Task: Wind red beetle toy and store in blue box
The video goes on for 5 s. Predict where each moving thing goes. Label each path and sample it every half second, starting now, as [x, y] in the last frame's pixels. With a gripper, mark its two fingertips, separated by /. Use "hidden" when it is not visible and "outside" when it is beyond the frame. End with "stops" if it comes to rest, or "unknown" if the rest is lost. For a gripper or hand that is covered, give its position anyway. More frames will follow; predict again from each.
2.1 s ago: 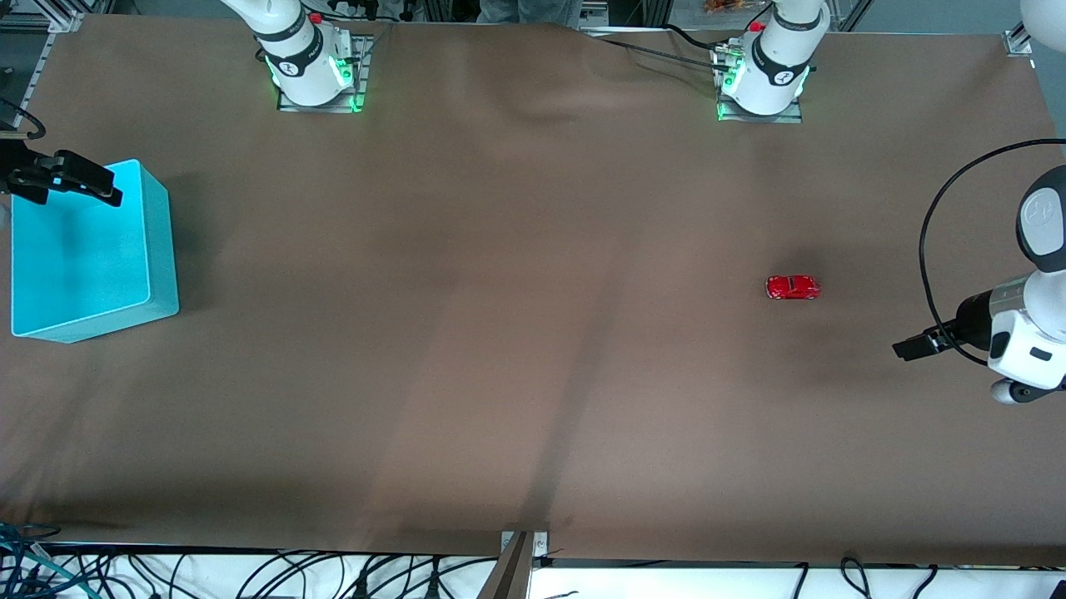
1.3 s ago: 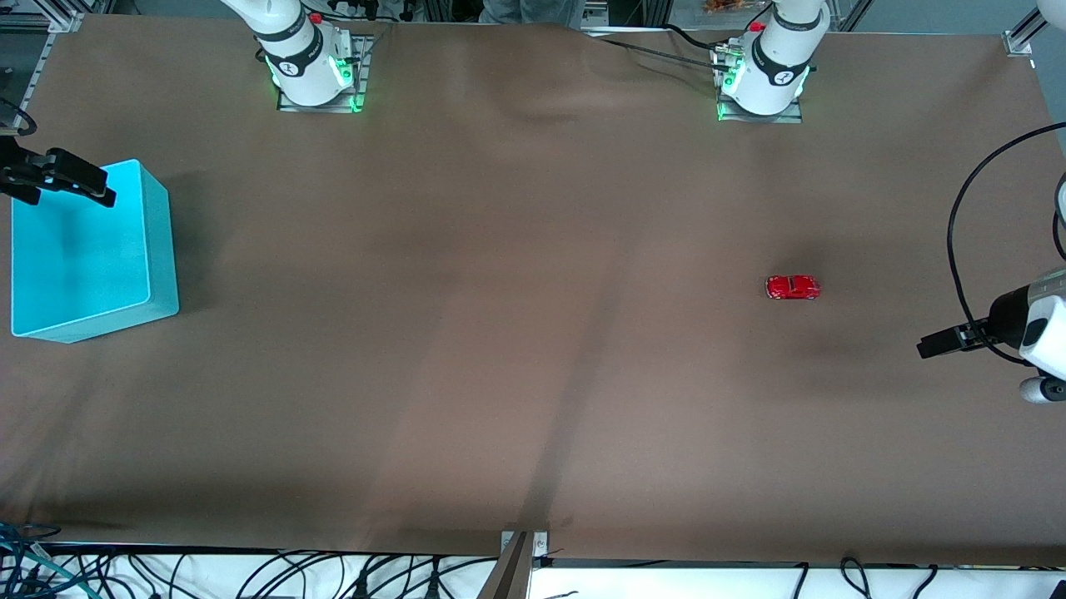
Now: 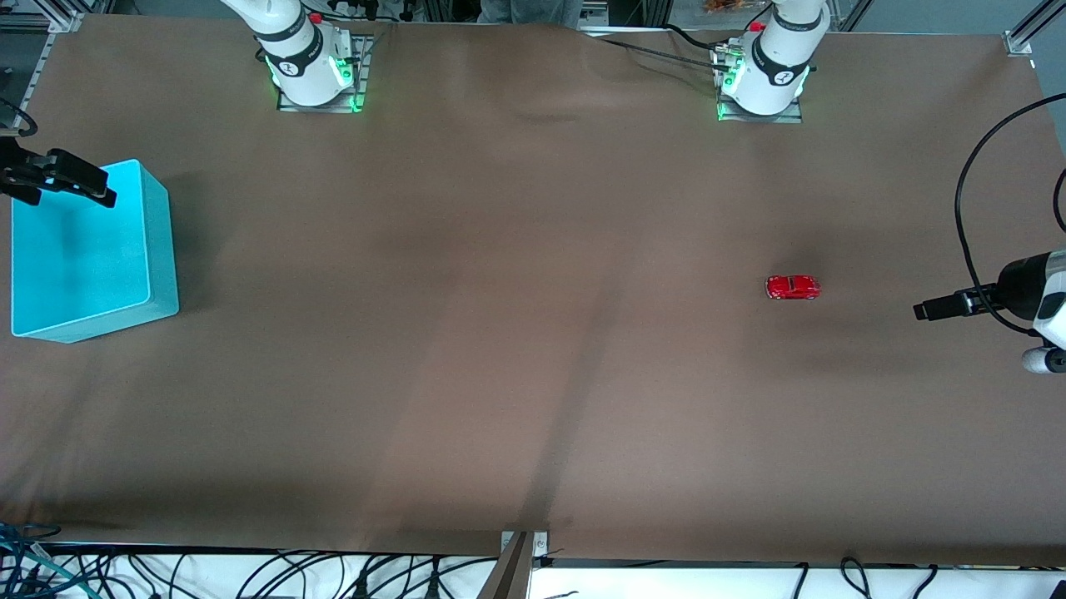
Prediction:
red beetle toy car: [793, 288] [793, 288] [793, 288] [793, 288] [793, 288] [793, 288] [793, 288] [793, 287] [786, 288] [756, 291] [726, 294]
right gripper: [914, 306]/[919, 319] [909, 304]/[914, 318] [886, 313]/[904, 333] [874, 274]/[855, 321] [839, 278]/[832, 328] [818, 272]/[814, 321] [805, 266]/[805, 313] [798, 269]/[799, 305] [788, 274]/[790, 300] [760, 278]/[762, 302] [729, 280]/[731, 305]

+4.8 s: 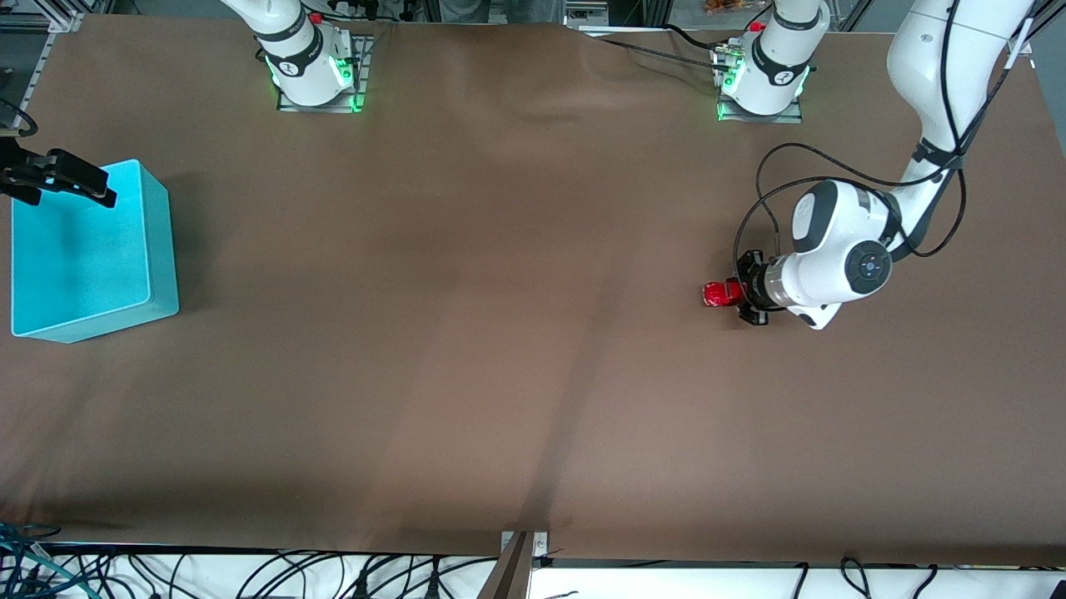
red beetle toy car: [728, 293] [723, 295] [753, 296] [778, 296] [791, 298] [801, 299] [805, 302] [756, 299] [603, 287] [396, 272] [250, 266]
right gripper: [731, 280]/[733, 304] [726, 281]/[728, 306] [756, 282]/[758, 307] [781, 283]/[783, 308] [796, 285]/[798, 310] [806, 286]/[808, 311] [812, 288]/[814, 316] [811, 289]/[812, 327] [813, 290]/[814, 331] [828, 294]/[825, 338] [862, 302]/[842, 346]

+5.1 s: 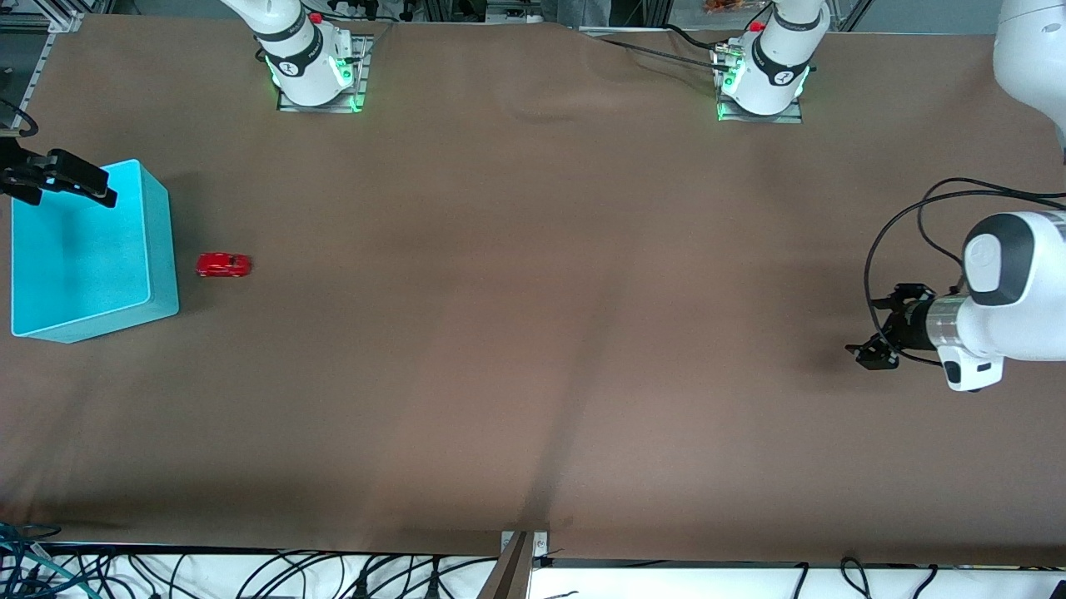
left gripper: [107, 176]/[115, 203] [107, 176]/[115, 203] [108, 176]/[115, 203] [108, 176]/[115, 203] [108, 177]/[115, 204] [117, 183]/[123, 209] [135, 190]/[141, 214] [157, 201]/[162, 222] [174, 217]/[178, 235] [183, 229]/[186, 245] [190, 240]/[192, 253]
right gripper: [869, 304]/[846, 348] [891, 343]/[908, 361] [925, 345]/[939, 359] [955, 328]/[962, 340] [964, 299]/[970, 312] [958, 291]/[964, 304] [946, 289]/[951, 304] stops

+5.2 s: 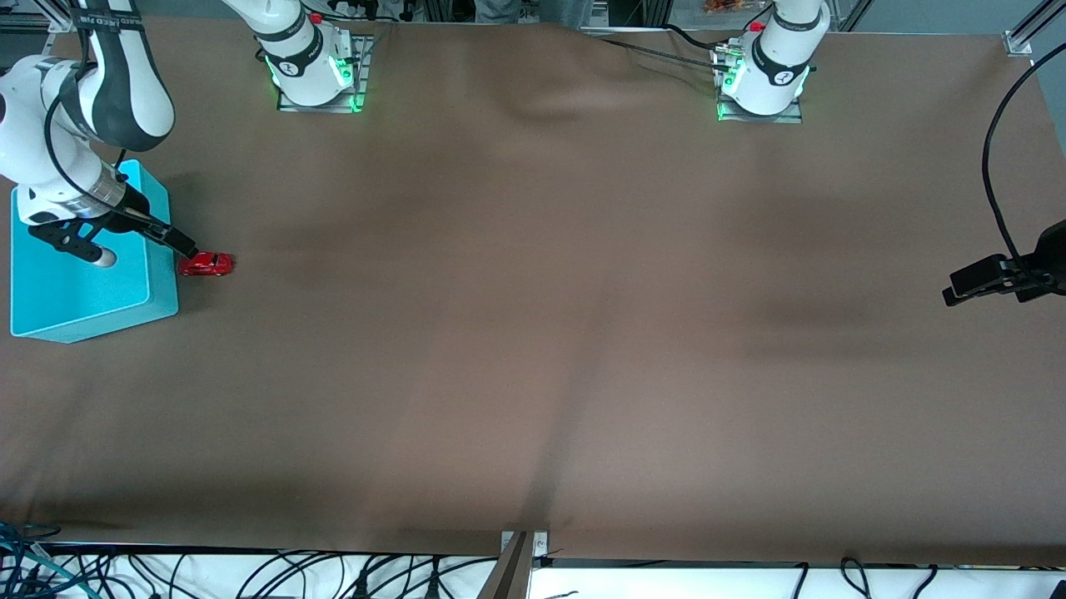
left gripper: [193, 245]/[195, 256] [197, 266]/[197, 276] [193, 266]/[196, 284] [192, 253]/[200, 289] [185, 244]/[193, 285] [183, 235]/[188, 278] [191, 230]/[189, 275] [200, 234]/[198, 276] [200, 243]/[200, 270] stops
right gripper: [943, 289]/[949, 304] [943, 289]/[949, 304] [943, 289]/[949, 304] [940, 289]/[946, 304] [927, 289]/[932, 304] [919, 289]/[924, 304] stops

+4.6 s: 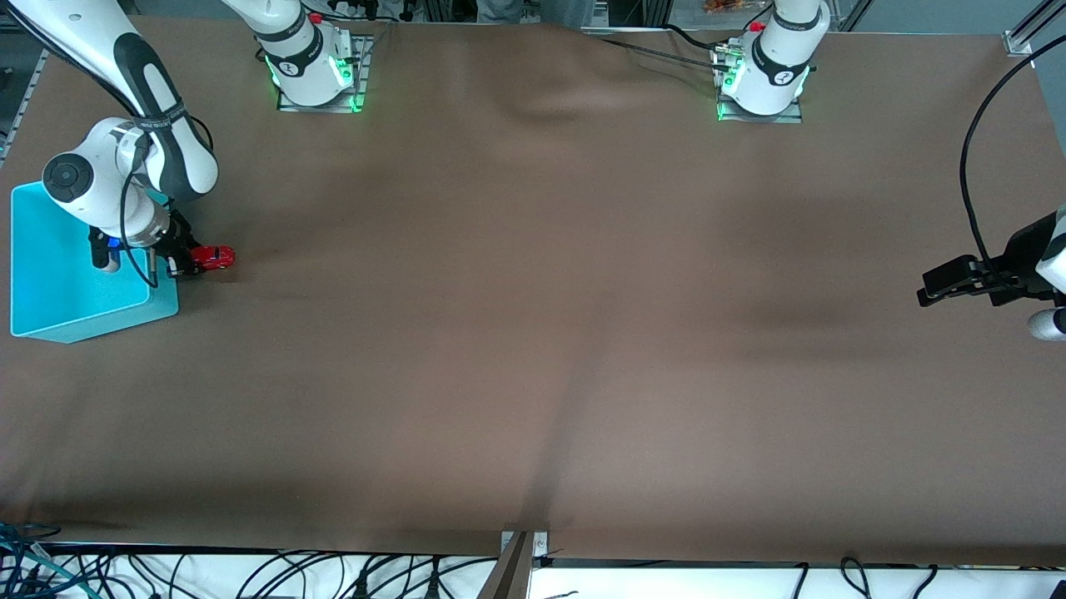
red beetle toy car: [208, 258] [209, 263] [202, 256] [187, 244] [172, 235] [154, 226] [133, 216] [95, 195] [60, 183] [43, 200] [30, 210]
left gripper: [202, 246]/[203, 270] [202, 251]/[203, 274] [191, 246]/[195, 269] [170, 237]/[180, 261] [155, 231]/[168, 252] [142, 223]/[157, 241] [133, 212]/[144, 228] [107, 191]/[112, 208] [70, 175]/[77, 193] [56, 188]/[61, 208] [43, 197]/[48, 218]

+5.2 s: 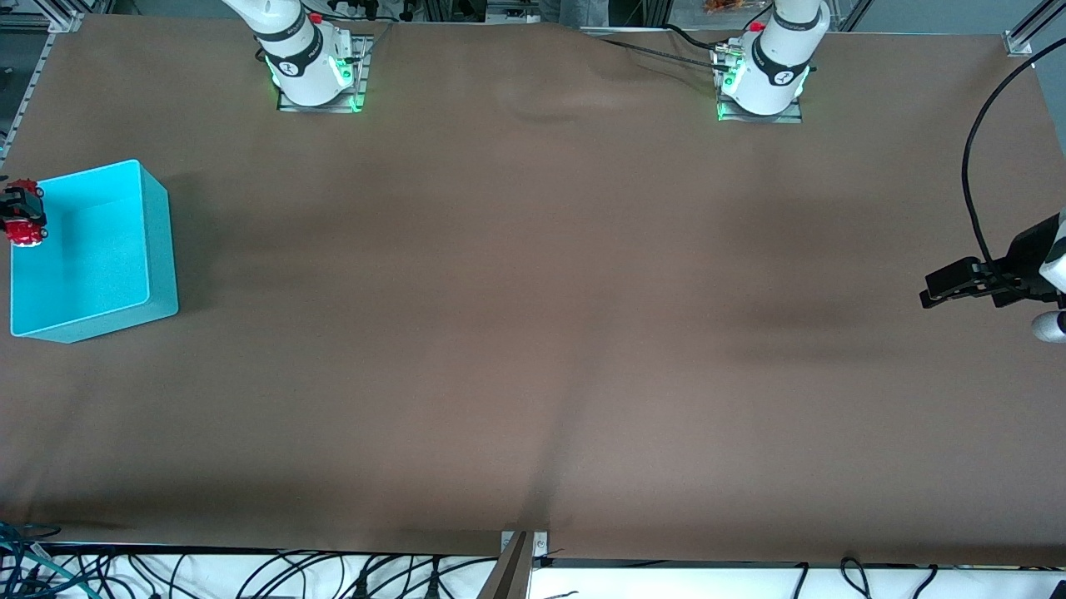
red beetle toy car: [25, 213] [50, 228] [68, 239] [89, 249] [93, 251] [105, 255] stops
left gripper: [38, 200]/[43, 220] [62, 216]/[67, 235] [81, 229]/[85, 247] [101, 239]/[106, 256] [105, 241]/[110, 258] [116, 245]/[121, 262] [121, 245]/[125, 262] [112, 242]/[117, 257] [92, 225]/[98, 241] [68, 195]/[78, 215] [43, 163]/[55, 190]

